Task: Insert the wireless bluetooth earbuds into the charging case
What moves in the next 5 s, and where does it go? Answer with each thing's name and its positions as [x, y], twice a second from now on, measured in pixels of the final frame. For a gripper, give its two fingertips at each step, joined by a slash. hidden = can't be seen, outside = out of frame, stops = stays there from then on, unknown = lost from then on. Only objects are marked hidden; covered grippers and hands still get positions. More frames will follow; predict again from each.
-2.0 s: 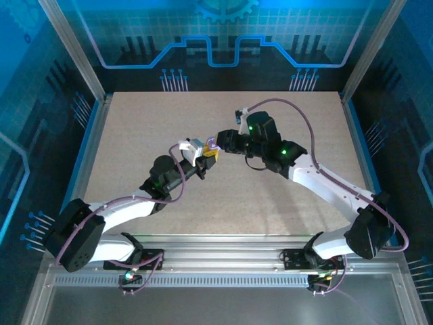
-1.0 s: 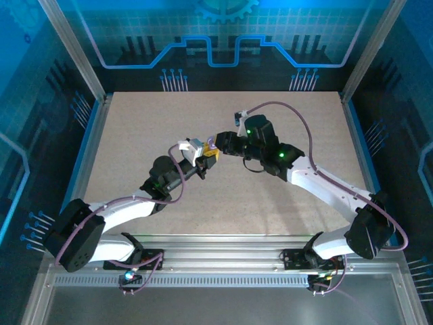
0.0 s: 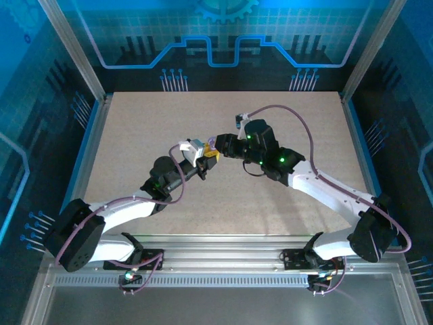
purple earbud charging case: [213, 143] [213, 142] [214, 143] [216, 145] [219, 148] [221, 151] [223, 153] stops
robot's left gripper: [215, 146]/[218, 150] [214, 146]/[218, 149] [215, 146]/[218, 149] [216, 149]/[219, 153] [219, 151]/[221, 155] [221, 154]/[223, 158] stops
robot's right gripper: [216, 141]/[220, 142] [216, 141]/[221, 142] [224, 140]/[230, 140] [245, 140]/[253, 138] [251, 144]/[259, 138] [250, 158]/[255, 142] [243, 163]/[246, 144] [233, 162]/[234, 143] [228, 166]/[227, 148] [231, 167]/[229, 150] [233, 165]/[232, 152]

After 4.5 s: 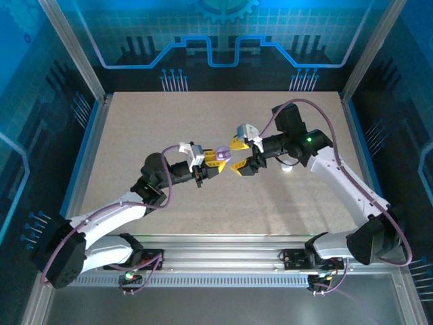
purple earbud charging case: [223, 154] [223, 154] [223, 155] [222, 156] [222, 159] [236, 165] [250, 166] [256, 166] [257, 165] [260, 164] [263, 163]
robot's left gripper: [223, 156]/[225, 161] [223, 156]/[225, 161] [223, 157]/[225, 161] [223, 157]/[225, 162] [222, 155]/[226, 165] [217, 151]/[224, 166] [209, 150]/[219, 161] [207, 151]/[218, 162] stops
robot's right gripper: [231, 167]/[229, 150] [233, 165]/[232, 152] [230, 162]/[229, 149] [227, 158]/[226, 152] [227, 159]/[227, 155] [241, 163]/[240, 160] [253, 163]/[254, 161] [257, 163]/[259, 162] [259, 162]/[260, 162] [263, 160]/[265, 160] [265, 160]/[267, 160]

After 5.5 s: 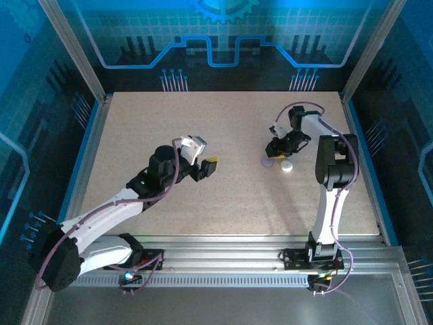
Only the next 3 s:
robot's left gripper: [205, 148]/[217, 158] [179, 132]/[196, 139] [145, 135]/[167, 134] [133, 157]/[157, 153] [132, 160]/[156, 156] [137, 154]/[160, 152] [135, 153]/[158, 150]
robot's right gripper: [267, 157]/[273, 157] [276, 136]/[284, 135] [280, 151]/[295, 147] [283, 161]/[305, 157] [289, 157]/[312, 155] [283, 155]/[306, 152] [277, 153]/[300, 149]

